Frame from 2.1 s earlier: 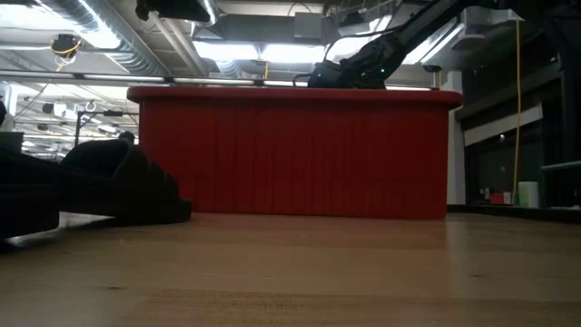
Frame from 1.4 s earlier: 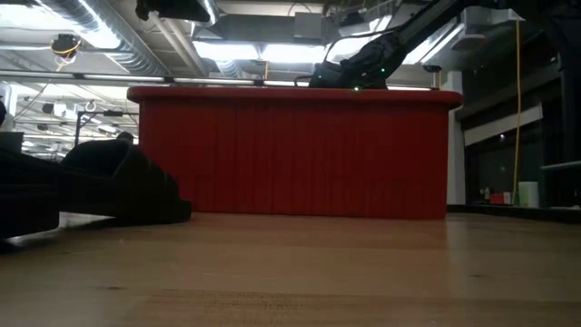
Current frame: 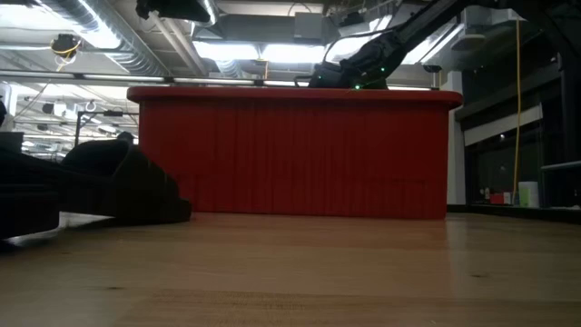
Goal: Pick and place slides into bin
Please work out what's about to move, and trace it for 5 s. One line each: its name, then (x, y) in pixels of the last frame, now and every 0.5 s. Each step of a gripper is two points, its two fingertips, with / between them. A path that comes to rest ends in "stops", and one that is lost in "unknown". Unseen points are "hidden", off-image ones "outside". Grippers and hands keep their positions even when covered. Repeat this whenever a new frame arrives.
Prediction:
robot's left gripper: (207, 18)/(207, 18) (207, 18)/(207, 18) (210, 15)/(210, 15) (211, 13)/(211, 13) outside outside outside outside outside outside (121, 5)/outside
robot's right gripper: (325, 179)/(323, 174) (319, 171)/(316, 164) (315, 144)/(314, 140) (317, 99)/(317, 99) (316, 58)/(316, 58) (300, 5)/(300, 5) outside (282, 12)/(282, 12) outside (360, 3)/(360, 4) outside

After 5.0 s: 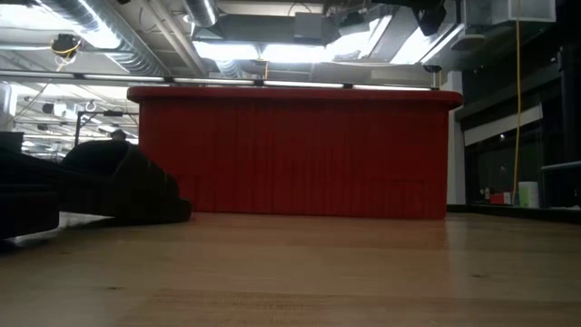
black slide sandal: (98, 183) (98, 183) (98, 183) (98, 183) (98, 183) (98, 182) (99, 182) (131, 121) (241, 31) (257, 17) (250, 22)
robot's left gripper: (121, 5)/outside (114, 38)/(89, 26) (118, 105)/(90, 107) (107, 139)/(78, 147) (130, 139)/(108, 149) (130, 152)/(112, 162) (120, 159)/(119, 159) (160, 105)/(160, 105) outside outside (252, 6)/(252, 6)
robot's right gripper: outside outside outside outside outside outside outside (372, 27)/(372, 27) (372, 26)/(372, 26) outside outside

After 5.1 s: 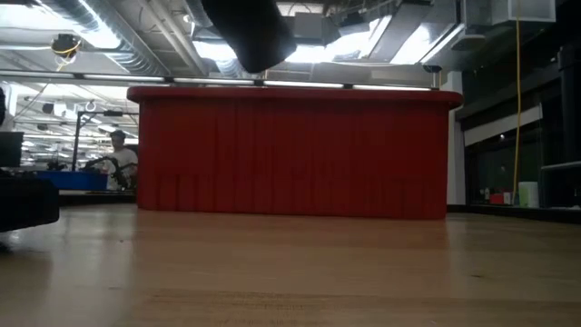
black slide sandal: (249, 23) (246, 41) (250, 49) (255, 85) hidden hidden hidden hidden hidden hidden hidden
robot's left gripper: (250, 12)/(250, 12) (250, 38)/(250, 39) (253, 46)/(253, 46) (262, 74)/(262, 75) (270, 117)/(270, 117) (267, 124)/(267, 124) (270, 136)/(270, 136) (267, 138)/(267, 138) (268, 152)/(268, 152) (267, 162)/(267, 162) (269, 169)/(269, 169)
robot's right gripper: outside (335, 14)/(335, 14) (340, 28)/(340, 28) (343, 34)/(343, 34) (345, 41)/(345, 41) (346, 45)/(346, 45) (346, 45)/(346, 45) stops

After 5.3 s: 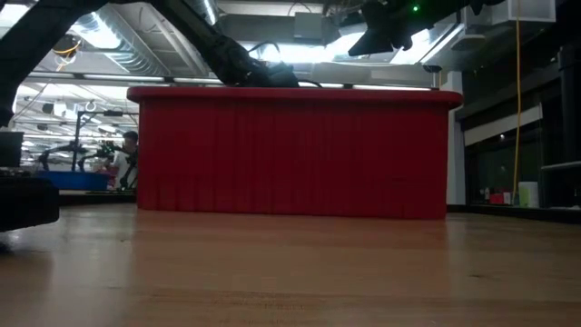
robot's left gripper: (269, 173)/(269, 173) (268, 176)/(268, 177) (266, 179)/(266, 179) (268, 176)/(267, 179) (263, 170)/(262, 174) (265, 169)/(263, 174) (271, 153)/(269, 156) (271, 128)/(268, 131) (263, 45)/(264, 45) outside outside
robot's right gripper: (347, 50)/(347, 50) (347, 50)/(347, 50) (347, 50)/(347, 50) (346, 49)/(346, 49) (345, 49)/(345, 49) (344, 48)/(344, 49) (344, 48)/(344, 49) (344, 48)/(344, 49) (338, 40)/(338, 40) outside outside

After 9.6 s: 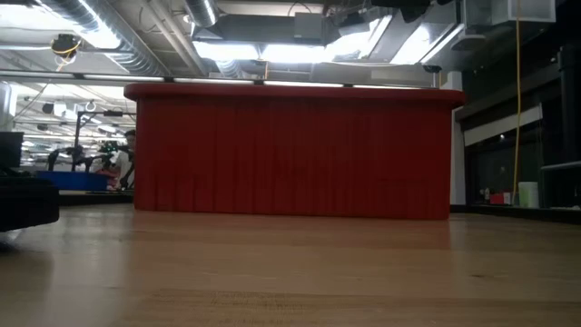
black slide sandal: (18, 203) (18, 203) (18, 203) (18, 203) (18, 203) (18, 203) (18, 203) (9, 199) (15, 181) (70, 102) (189, 55)
robot's left gripper: outside outside outside outside outside outside outside outside outside outside (184, 6)/(184, 6)

